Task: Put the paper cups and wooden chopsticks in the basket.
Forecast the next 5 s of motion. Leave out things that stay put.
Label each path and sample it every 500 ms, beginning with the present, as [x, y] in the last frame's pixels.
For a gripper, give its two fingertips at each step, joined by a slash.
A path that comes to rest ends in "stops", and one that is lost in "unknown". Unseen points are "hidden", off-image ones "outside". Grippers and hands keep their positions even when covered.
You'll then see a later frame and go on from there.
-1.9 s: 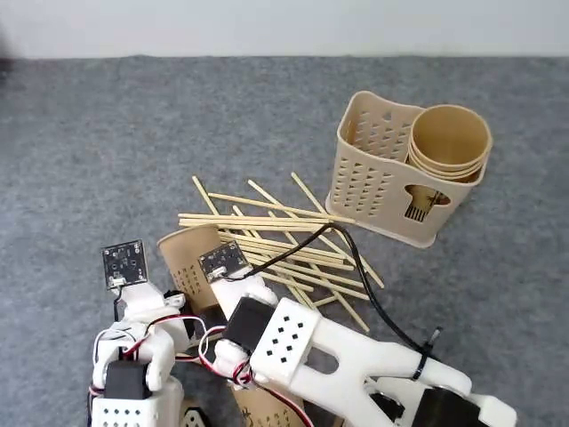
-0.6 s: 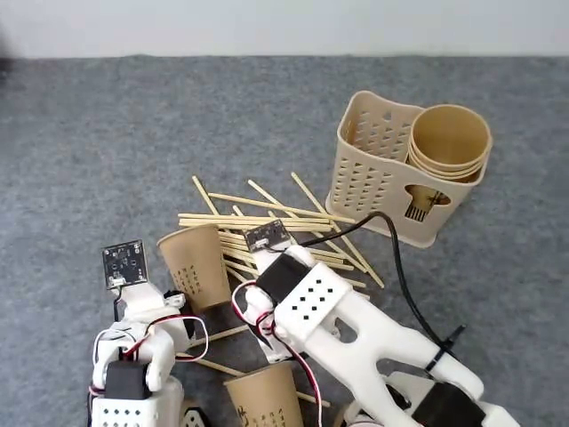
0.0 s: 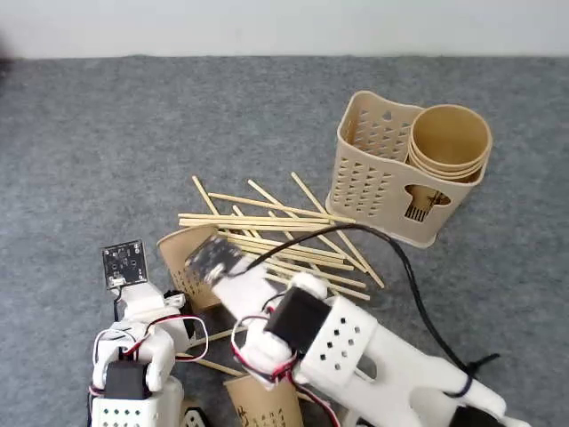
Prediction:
brown paper cup: [266, 403] [266, 403] [266, 403] [265, 400] [273, 370] [293, 308] [364, 220] [436, 132] [469, 111] [472, 118] [461, 131]
right gripper: [263, 372]/[300, 347] [256, 383]/[290, 353] [251, 394]/[284, 363] [251, 390]/[282, 365] [262, 355]/[292, 346] [284, 285]/[318, 301] [357, 206]/[394, 212] [430, 127]/[469, 123] [459, 111]/[498, 99] [426, 128]/[466, 114] [359, 155]/[400, 143]

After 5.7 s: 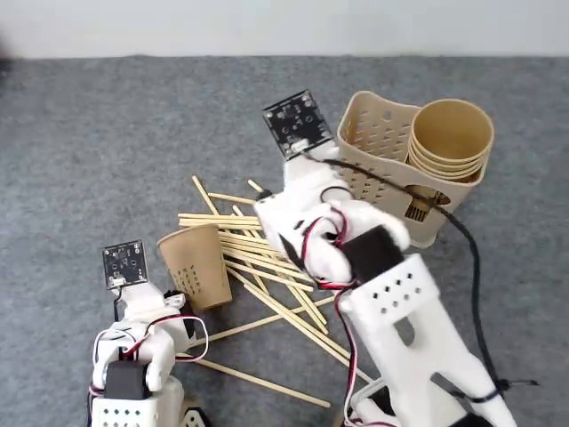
brown paper cup: [196, 268] [196, 268] [197, 270] [198, 272] [198, 272] [198, 272] [223, 308] [246, 328] [252, 330] [258, 332] [258, 332]
wooden chopstick: [237, 267] [237, 267] [237, 267] [237, 267] [237, 267] [237, 267] [244, 277] [246, 281] stops
wooden chopstick: [261, 322] [261, 322] [261, 322] [261, 322] [261, 322] [261, 322] [266, 337] [268, 342] stops
wooden chopstick: [252, 379] [252, 379] [252, 379] [252, 379] [252, 379] [252, 379] [250, 402] [250, 410] stops
right gripper: [264, 194]/[309, 184] [220, 188]/[261, 180] [215, 216]/[250, 204] [229, 246]/[260, 227] [204, 201]/[238, 189] [178, 215]/[210, 197] [224, 269]/[252, 250] [261, 309]/[287, 287] [269, 320]/[295, 295] [277, 331]/[302, 302] [274, 340]/[284, 303]

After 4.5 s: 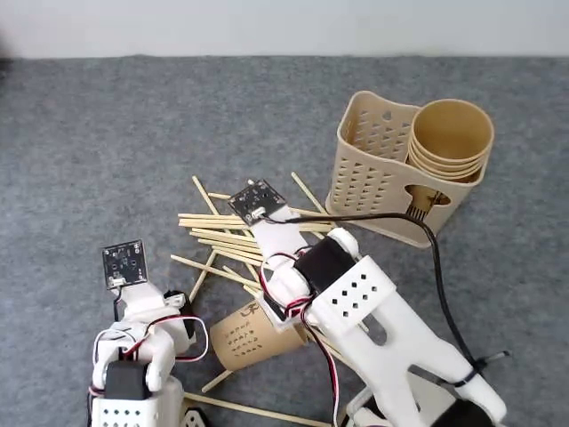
brown paper cup: [258, 332] [258, 332] [260, 330] [281, 300] [351, 198] [420, 96] [503, 67] [498, 85] [492, 102] [479, 115] [448, 143]
right gripper: [277, 331]/[302, 302] [274, 340]/[284, 303] [279, 339]/[277, 302] [297, 312]/[300, 275] [357, 216]/[377, 180] [418, 120]/[453, 85] [492, 91]/[528, 64] [487, 110]/[525, 84] [482, 128]/[522, 101] [470, 134]/[515, 105] [442, 136]/[496, 103]

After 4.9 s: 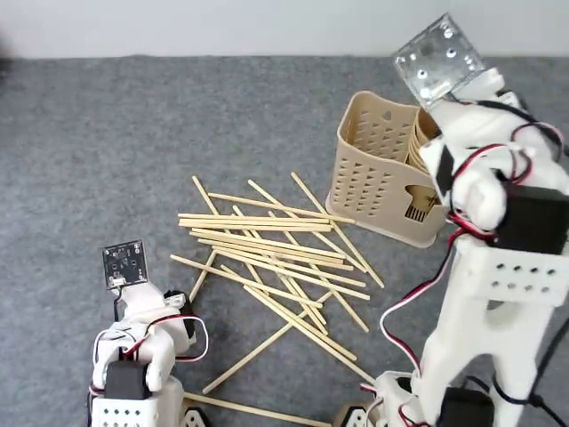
wooden chopstick: [269, 242] [269, 242] [269, 242] [269, 242] [269, 242] [269, 242] [269, 242] [269, 242] [267, 243] [264, 241] [259, 230]
wooden chopstick: [267, 247] [267, 247] [267, 247] [267, 247] [267, 247] [267, 247] [267, 247] [267, 247] [265, 248] [261, 246] [257, 231]
wooden chopstick: [276, 254] [276, 254] [276, 254] [276, 254] [276, 254] [276, 254] [276, 254] [276, 254] [275, 255] [271, 255] [267, 245]
wooden chopstick: [289, 266] [289, 266] [289, 266] [289, 266] [289, 266] [289, 266] [289, 266] [289, 266] [287, 267] [280, 269] [274, 270]
wooden chopstick: [293, 275] [293, 275] [293, 275] [293, 275] [293, 275] [293, 275] [293, 275] [293, 275] [290, 276] [283, 278] [276, 280]
wooden chopstick: [246, 281] [246, 281] [246, 281] [246, 281] [246, 281] [246, 281] [246, 281] [246, 281] [246, 281] [243, 285] [237, 291]
right gripper: [442, 138]/[500, 100] [442, 127]/[484, 117] [442, 142]/[459, 140] [433, 155]/[446, 152] [387, 179]/[402, 174] [338, 204]/[356, 197] [288, 240]/[311, 223] [257, 271]/[282, 235] [249, 270]/[275, 226] [249, 257]/[269, 227] [251, 238]/[261, 225]

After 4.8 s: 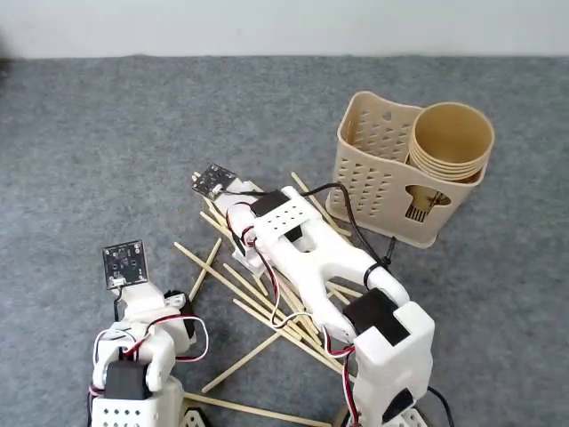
wooden chopstick: [256, 226] [252, 216] [238, 190] [219, 147] [218, 126] [239, 118] [317, 103] [354, 62] [370, 41] [374, 58] [370, 77]
wooden chopstick: [261, 236] [254, 222] [241, 194] [222, 150] [220, 130] [241, 122] [319, 106] [357, 64] [372, 44] [377, 61] [373, 79]
wooden chopstick: [259, 240] [254, 218] [244, 188] [232, 151] [228, 126] [247, 111] [317, 87] [357, 55] [371, 37] [376, 55] [374, 74]
wooden chopstick: [269, 252] [265, 234] [255, 208] [244, 176] [245, 181] [244, 264] [227, 314] stops
right gripper: [252, 246]/[263, 230] [250, 226]/[259, 216] [237, 199]/[246, 190] [224, 164]/[233, 158] [226, 145]/[236, 139] [244, 131]/[255, 124] [306, 92]/[318, 87] [340, 41]/[354, 38] [355, 14]/[369, 12] [366, 44]/[378, 42] [368, 75]/[381, 73]

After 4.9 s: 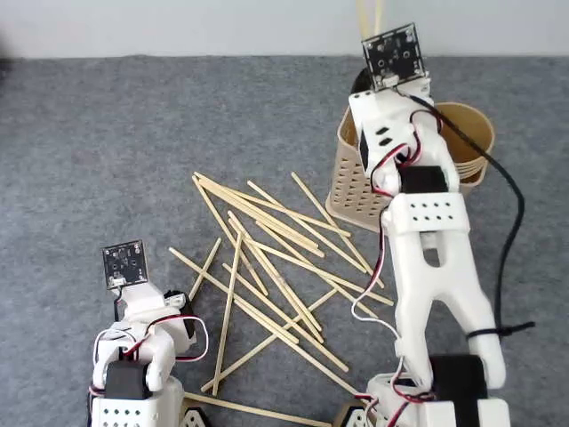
wooden chopstick: [371, 71] [368, 100] [365, 129] [359, 135] [357, 135] hidden hidden [351, 151] [361, 139] [365, 135] [366, 134]
wooden chopstick: [373, 74] [371, 100] [368, 126] [364, 131] [364, 131] hidden hidden [347, 142] [363, 131] [368, 129] [370, 129]
wooden chopstick: [374, 68] [375, 99] [376, 130] [375, 136] [374, 136] [365, 128] [365, 103] [373, 72] [387, 53] [388, 37] [376, 49]
right gripper: [366, 69]/[380, 68] [374, 96]/[387, 94] [381, 122]/[394, 120] [363, 144]/[384, 143] [349, 159]/[363, 162] [346, 161]/[357, 165] [354, 161]/[365, 164] [367, 142]/[379, 142] [377, 121]/[388, 120] [379, 97]/[389, 96] [366, 98]/[379, 97]

